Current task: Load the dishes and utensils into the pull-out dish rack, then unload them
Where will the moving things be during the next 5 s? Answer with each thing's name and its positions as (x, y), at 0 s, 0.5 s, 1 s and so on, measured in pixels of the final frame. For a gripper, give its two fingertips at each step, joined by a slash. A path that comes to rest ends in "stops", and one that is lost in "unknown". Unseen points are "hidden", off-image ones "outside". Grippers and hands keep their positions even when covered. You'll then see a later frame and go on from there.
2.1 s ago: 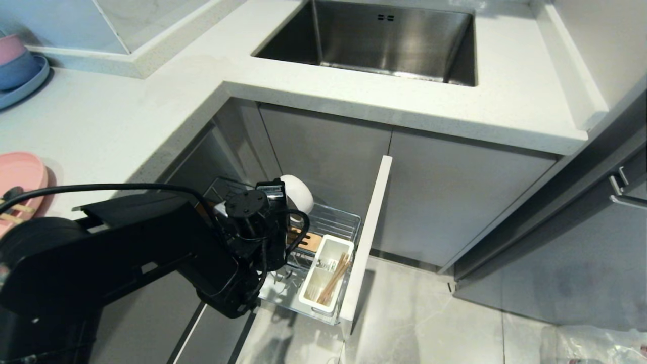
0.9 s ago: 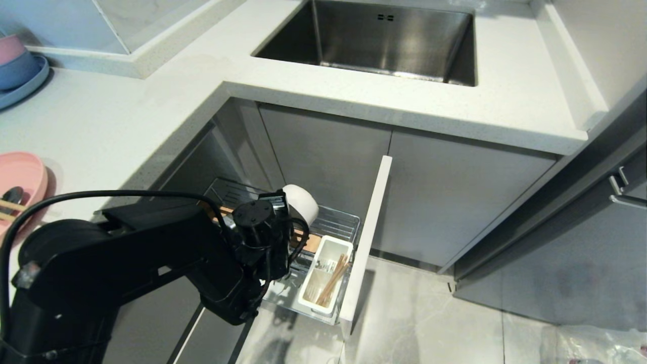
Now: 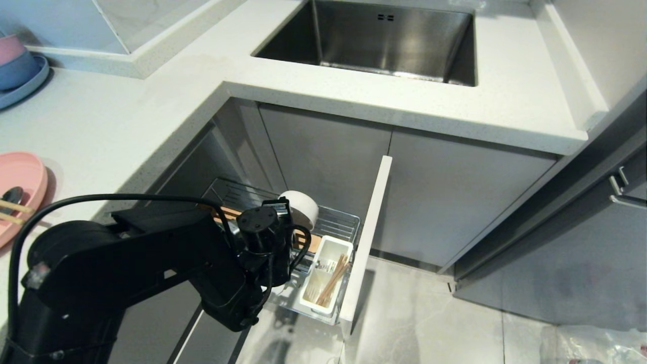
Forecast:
robot's left gripper: (285, 200)/(284, 199) (286, 210)/(283, 192) (285, 216)/(281, 185) (274, 203)/(273, 187) (265, 170)/(265, 170) (244, 142)/(244, 141) (202, 83)/(203, 82) (99, 5)/(100, 5) outside outside outside

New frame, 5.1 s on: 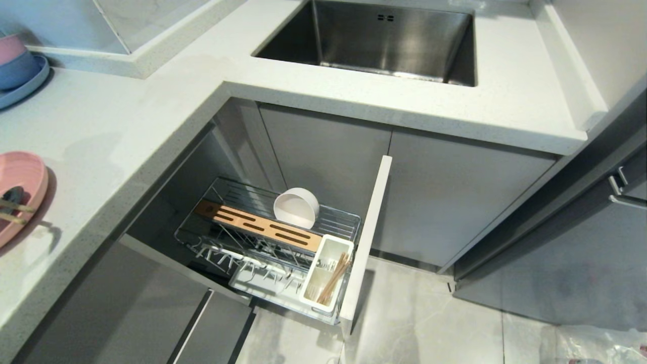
robot's left gripper: outside outside outside outside outside/(6, 185) outside/(21, 188) outside/(14, 201) outside/(9, 200) outside/(10, 198) outside outside

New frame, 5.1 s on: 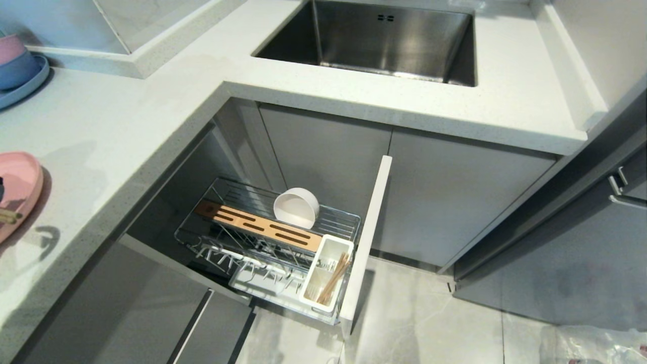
pair of wooden chopsticks: (3, 214) (2, 233) (3, 235) (3, 232) (3, 236) (2, 237) (3, 231) (5, 220) hidden hidden (129, 242)
robot's left gripper: outside outside outside outside/(4, 184) outside/(8, 187) outside/(7, 194) outside outside outside (33, 154)/(35, 151) (163, 231)/(165, 229)

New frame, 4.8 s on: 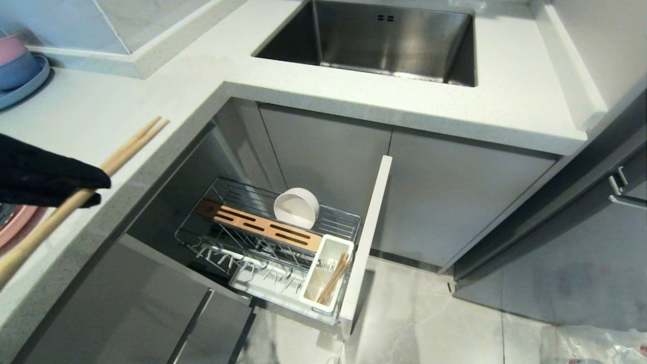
pair of wooden chopsticks: (77, 200) (203, 300) (255, 330) (282, 335) (299, 329) (307, 318) (308, 314) (310, 312) (311, 311) (312, 306) (311, 296)
robot's left gripper: (99, 185)/(101, 182) (211, 302)/(214, 300) (258, 335)/(260, 334) (289, 328)/(292, 326) (305, 327)/(307, 325) (313, 317)/(314, 316) (312, 310)/(313, 309) (315, 309)/(317, 308) (314, 309)/(315, 308) (313, 311)/(315, 310) (302, 314)/(324, 296)

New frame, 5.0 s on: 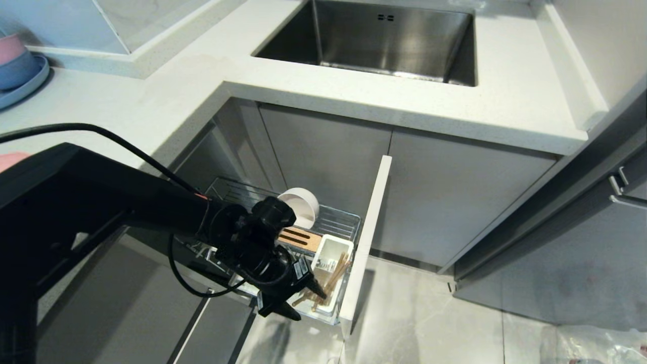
robot's left gripper: (302, 314)/(324, 296) (288, 303)/(323, 277) (280, 281)/(313, 258) (280, 248)/(282, 248) (190, 169)/(192, 168) (14, 113)/(15, 111) outside outside outside outside outside

